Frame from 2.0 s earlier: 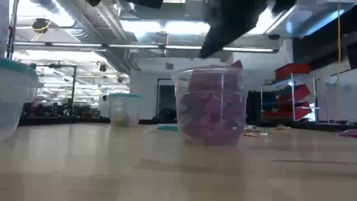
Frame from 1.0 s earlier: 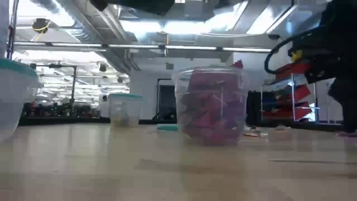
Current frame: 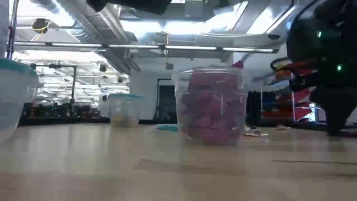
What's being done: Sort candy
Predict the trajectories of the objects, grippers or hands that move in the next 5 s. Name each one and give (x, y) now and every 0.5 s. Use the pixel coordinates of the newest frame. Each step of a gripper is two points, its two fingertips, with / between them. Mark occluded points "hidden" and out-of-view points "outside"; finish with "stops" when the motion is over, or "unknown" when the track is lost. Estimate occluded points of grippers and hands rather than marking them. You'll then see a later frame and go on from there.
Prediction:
clear plastic tub of pink candy packets: (211, 106) (211, 106) (211, 106) (211, 106) (211, 106) (211, 106) (213, 106) (221, 108) (222, 108) (225, 106) (225, 106)
pink Skittles packet: (348, 133) (282, 74) (225, 31) (211, 51) (217, 68) (218, 69) (219, 76) (221, 94) (223, 87) (230, 84) (230, 79)
robot's right gripper: (338, 136)/(338, 136) (279, 68)/(279, 68) outside (210, 41)/(210, 41) (235, 71)/(235, 71) (222, 33)/(216, 36) (205, 73)/(205, 73) (206, 81)/(206, 81) (214, 87)/(214, 87) (211, 90)/(211, 90) (234, 77)/(234, 77)

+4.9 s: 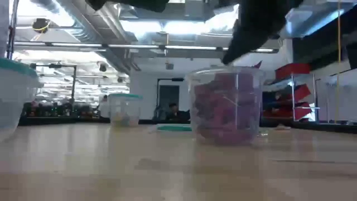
clear plastic tub of pink candy packets: (225, 106) (222, 105) (220, 105) (220, 105) (220, 105) (220, 105) (220, 105) (220, 105) (220, 105) (213, 105) (214, 105)
pink Skittles packet: (231, 79) (222, 76) (219, 74) (219, 74) (219, 74) (219, 74) (219, 74) (219, 74) (219, 74) (214, 77) (214, 79)
clear lid with teal rim: (175, 128) (175, 128) (175, 128) (175, 128) (177, 128) (176, 106) (180, 76) hidden (221, 30) (220, 60) (219, 63)
robot's left gripper: (165, 5)/outside (170, 12)/(175, 6) (158, 86)/(155, 91) (170, 122)/(159, 131) (166, 141)/(165, 142) (167, 114)/(166, 115) (179, 60)/(178, 60) outside (208, 17)/(208, 16) (205, 57)/(205, 57) (202, 60)/(201, 60)
robot's right gripper: (227, 63)/(227, 63) (229, 86)/(229, 86) (261, 26)/(256, 30) (304, 8)/(287, 21) outside/(298, 2) outside outside outside outside outside outside

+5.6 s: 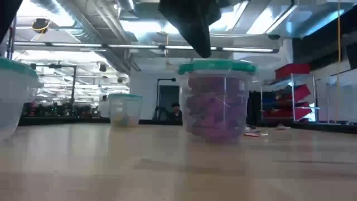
clear plastic tub of pink candy packets: (215, 105) (215, 105) (215, 105) (215, 105) (216, 105) (223, 105) (235, 105) (242, 105) (244, 106) stops
pink Skittles packet: (215, 83) (215, 83) (215, 83) (215, 83) (217, 83) (224, 83) (237, 81) (244, 79) (247, 78) stops
clear lid with teal rim: (217, 67) (217, 67) (217, 67) (217, 67) (218, 67) (227, 66) (239, 61) (244, 59) stops
robot's left gripper: (205, 56)/(205, 55) (208, 66)/(208, 66) (191, 68)/(191, 68) (162, 119)/(162, 119) (192, 138)/(192, 138) (199, 141)/(199, 141) (201, 143)/(201, 143) (204, 139)/(204, 139) (195, 108)/(195, 108) (193, 112)/(193, 112) (209, 120)/(209, 120)
robot's right gripper: outside outside outside outside/(260, 1) outside/(281, 22) (274, 43)/(252, 56) (272, 53)/(252, 62) (292, 50)/(265, 62) (285, 34)/(260, 49) (277, 21)/(260, 34) (339, 26)/(290, 51)

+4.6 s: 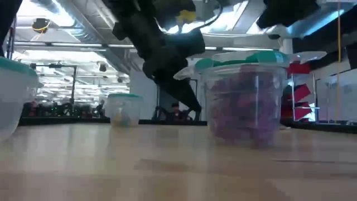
clear plastic tub of pink candy packets: (244, 106) (246, 106) (247, 106) (249, 106) (249, 106) (249, 106) (247, 106) (244, 106) (245, 106) (245, 106) (254, 106)
pink Skittles packet: (247, 79) (248, 80) (249, 80) (250, 81) (249, 83) (249, 83) (248, 84) (245, 85) (245, 86) (246, 88) (255, 89)
clear lid with teal rim: (243, 61) (244, 58) (245, 55) (247, 54) (252, 64) (251, 63) (249, 64) (247, 65) (250, 67) (253, 68) (261, 68)
robot's left gripper: (198, 112)/(198, 112) (209, 125)/(209, 125) (208, 128)/(208, 128) (209, 128)/(209, 128) (203, 133)/(203, 133) (185, 120)/(185, 120) (186, 119)/(186, 119) (199, 122)/(199, 122) (209, 110)/(209, 110) (193, 115)/(193, 115) (220, 124)/(220, 124)
robot's right gripper: (289, 5)/(266, 24) (298, 42)/(268, 57) (287, 62)/(269, 70) (311, 24)/(283, 45) (306, 43)/(283, 56) outside/(273, 12) (244, 76)/(242, 81) (237, 74)/(237, 77) (240, 79)/(241, 81) (243, 69)/(243, 73) (235, 74)/(236, 78)

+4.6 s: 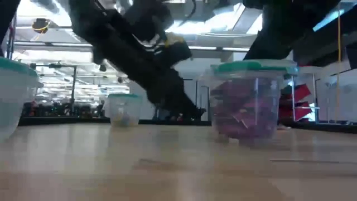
clear plastic tub of pink candy packets: (245, 106) (256, 106) (267, 106) (271, 106) (271, 105) (272, 105) (276, 105) (305, 100) (341, 95) (332, 96) (323, 98)
pink Skittles packet: (246, 88) (257, 89) (267, 89) (271, 89) (271, 89) (272, 88) (275, 87) (302, 77) (337, 65) (329, 67) (322, 69)
clear lid with teal rim: (253, 68) (263, 67) (274, 67) (276, 66) (274, 65) (274, 65) (279, 64) (308, 50) (341, 32) (332, 37) (322, 41)
robot's left gripper: (200, 116)/(200, 116) (222, 124)/(222, 124) (229, 117)/(229, 117) (228, 117)/(228, 117) (230, 113)/(230, 113) (232, 110)/(232, 110) (233, 109)/(233, 109) (237, 102)/(237, 102) (210, 51)/(210, 51) outside (340, 40)/(340, 40)
robot's right gripper: (244, 70)/(244, 74) (234, 72)/(234, 77) (231, 63)/(232, 68) (331, 65)/(331, 68) (303, 82)/(303, 89) (309, 56)/(307, 65) (269, 54)/(268, 63) (271, 81)/(266, 89) (308, 34)/(295, 48) outside outside

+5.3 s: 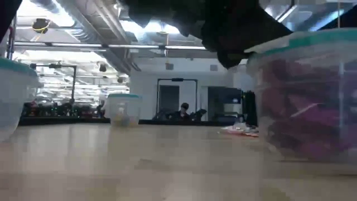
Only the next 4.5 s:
clear plastic tub of pink candy packets: (318, 99) (316, 99) (313, 99) (310, 99) (307, 101) (316, 100) (321, 99) (314, 100) (308, 102) (303, 102)
pink Skittles packet: (317, 71) (314, 70) (312, 69) (309, 69) (307, 71) (315, 69) (321, 70) (315, 73) (308, 77) (303, 79)
clear lid with teal rim: (317, 44) (314, 43) (312, 43) (309, 43) (306, 48) (315, 43) (319, 42) (313, 47) (307, 53) (302, 56)
robot's left gripper: (307, 82)/(307, 82) (327, 70)/(327, 70) (323, 74)/(323, 74) (314, 103)/(314, 103) (315, 97)/(315, 97) (325, 88)/(325, 88) (318, 96)/(318, 96) (311, 100)/(311, 100) (296, 111)/(296, 111) (295, 110)/(295, 110)
robot's right gripper: outside (327, 71)/(322, 75) outside outside/(349, 93) outside outside outside outside (333, 78)/(333, 78) outside

